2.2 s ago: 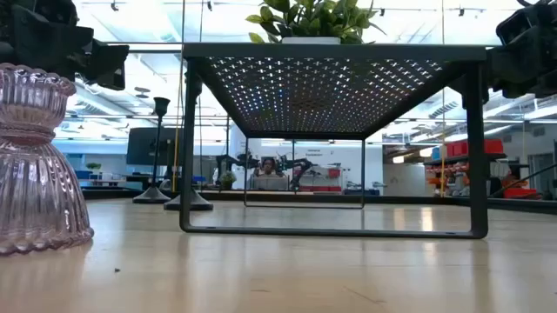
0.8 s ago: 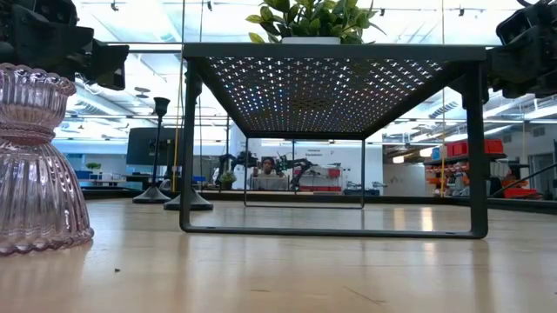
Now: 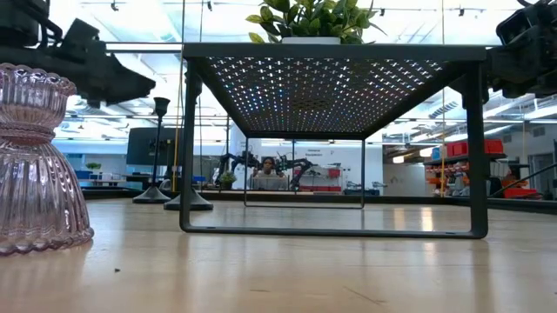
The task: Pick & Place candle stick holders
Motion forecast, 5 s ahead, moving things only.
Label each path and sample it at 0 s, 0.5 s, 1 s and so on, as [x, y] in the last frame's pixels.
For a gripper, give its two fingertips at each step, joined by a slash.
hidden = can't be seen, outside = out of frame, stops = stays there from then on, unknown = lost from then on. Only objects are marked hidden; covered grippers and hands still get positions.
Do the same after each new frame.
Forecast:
black candlestick holder: [155, 152] [155, 152] [155, 152] [155, 152] [155, 152] [155, 152] [156, 151] [161, 123] [163, 66] [154, 13] [124, 2]
robot's left gripper: [151, 95]/[156, 90] [139, 119]/[151, 120] [145, 124]/[156, 122] [151, 123]/[161, 119] [154, 132]/[164, 130] [163, 137]/[166, 136] [164, 136]/[164, 136] [178, 109]/[178, 109] [185, 19]/[185, 19] outside outside
robot's right gripper: [456, 64]/[437, 79] [456, 43]/[437, 62] [449, 48]/[433, 66] [447, 49]/[432, 69] [445, 50]/[431, 70] [445, 50]/[431, 70] [445, 50]/[431, 72] stops

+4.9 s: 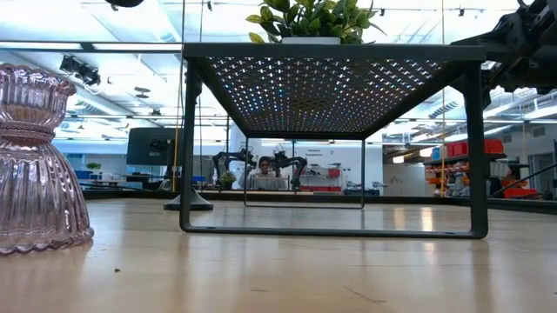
black candlestick holder: [124, 2] hidden hidden [233, 7] [253, 7] stops
robot's right gripper: [444, 51]/[431, 75] [444, 51]/[432, 75] [445, 48]/[432, 73] [446, 46]/[432, 71] outside/[445, 14] outside outside outside outside outside outside

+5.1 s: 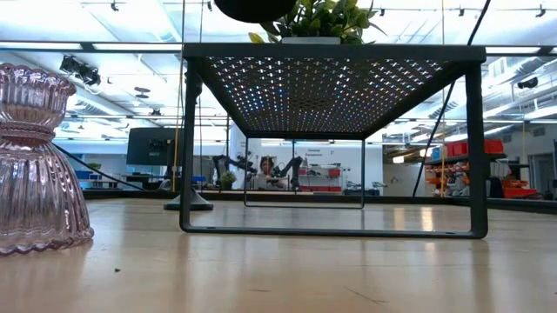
black candlestick holder: [255, 5] [296, 3] hidden hidden [438, 14] [432, 15] [409, 14] [377, 14] [341, 16] [332, 19] [326, 22]

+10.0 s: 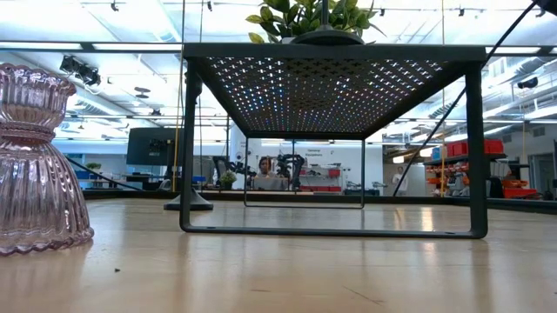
black candlestick holder: hidden hidden hidden hidden hidden hidden hidden hidden hidden [445, 5] [431, 11]

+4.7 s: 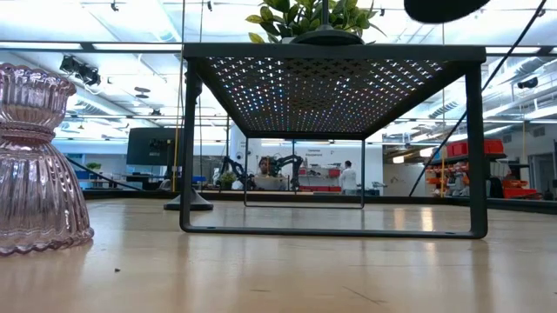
black candlestick holder: [445, 5] [422, 14] [418, 21] [416, 22] [412, 24] [415, 25] [417, 26] stops

